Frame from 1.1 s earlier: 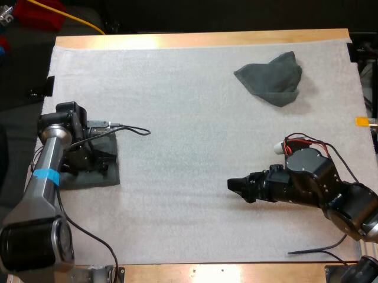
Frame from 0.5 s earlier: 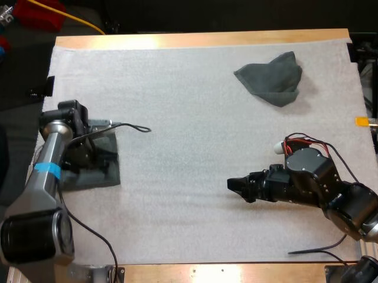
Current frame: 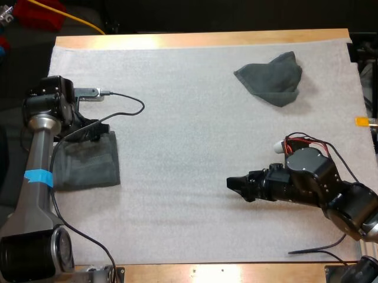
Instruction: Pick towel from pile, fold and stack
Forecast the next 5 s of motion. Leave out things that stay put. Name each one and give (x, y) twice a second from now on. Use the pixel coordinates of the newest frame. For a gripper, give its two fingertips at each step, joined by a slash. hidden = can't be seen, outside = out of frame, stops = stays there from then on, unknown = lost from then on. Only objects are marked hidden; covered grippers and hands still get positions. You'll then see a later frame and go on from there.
robot's left gripper: (71, 130)/(98, 125) (74, 127)/(101, 122) (88, 142)/(112, 137) (83, 129)/(108, 123) (72, 115)/(100, 108) (60, 122)/(91, 116) (73, 143)/(105, 141) (68, 157)/(102, 158) (57, 183)/(94, 186) (48, 236)/(88, 242) (51, 266)/(90, 271)
robot's right gripper: (229, 182)/(249, 167) (229, 182)/(249, 167) (229, 182)/(249, 167) (229, 182)/(249, 167) (230, 177)/(251, 161) (271, 157)/(296, 147) (306, 161)/(334, 155) (321, 165)/(353, 159) (337, 186)/(372, 178) (348, 205)/outside (353, 222)/outside

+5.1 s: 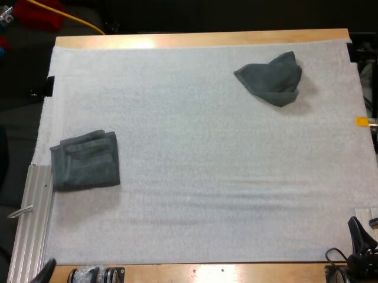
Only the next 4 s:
robot's left gripper: (53, 267)/(93, 274) (58, 248)/(97, 256) (76, 210)/(110, 216) (87, 202)/(118, 206) (87, 201)/(118, 206) (89, 201)/(120, 207) stops
robot's right gripper: (353, 223)/outside (355, 208)/outside (338, 201)/(374, 193) (330, 205)/(363, 199) stops

